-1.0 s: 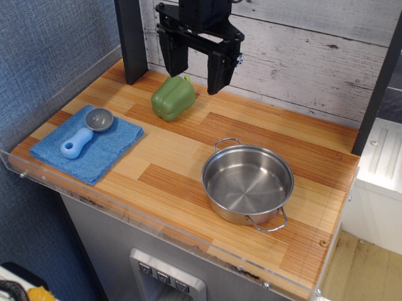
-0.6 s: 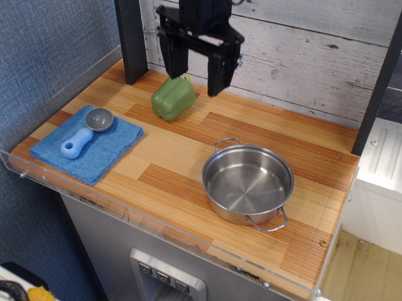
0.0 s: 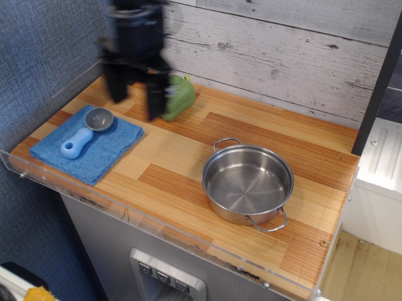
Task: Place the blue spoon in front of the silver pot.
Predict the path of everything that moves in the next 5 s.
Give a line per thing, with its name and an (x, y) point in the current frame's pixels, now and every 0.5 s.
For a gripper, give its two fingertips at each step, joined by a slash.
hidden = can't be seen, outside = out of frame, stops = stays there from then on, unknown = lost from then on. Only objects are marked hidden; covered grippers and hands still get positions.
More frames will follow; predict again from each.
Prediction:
blue spoon with gray bowl: (87, 132) (87, 132) (87, 132) (87, 132) (87, 132) (98, 114) (119, 83) (195, 94) (271, 105) (284, 119) (290, 130)
black robot gripper: (118, 102)/(153, 120) (66, 116)/(99, 134) (45, 130)/(82, 143) (55, 135)/(88, 148) (66, 140)/(94, 153) (84, 125)/(102, 133) (106, 96)/(124, 103) (180, 108)/(199, 115) (254, 119)/(275, 126) (268, 132)/(289, 139) (273, 145)/(294, 151)

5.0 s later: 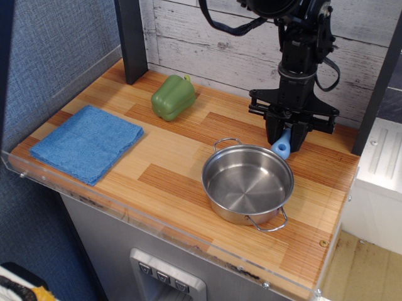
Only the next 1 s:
black robot gripper: (273, 145)/(294, 151) (264, 132)/(297, 141) (254, 103)/(298, 117)

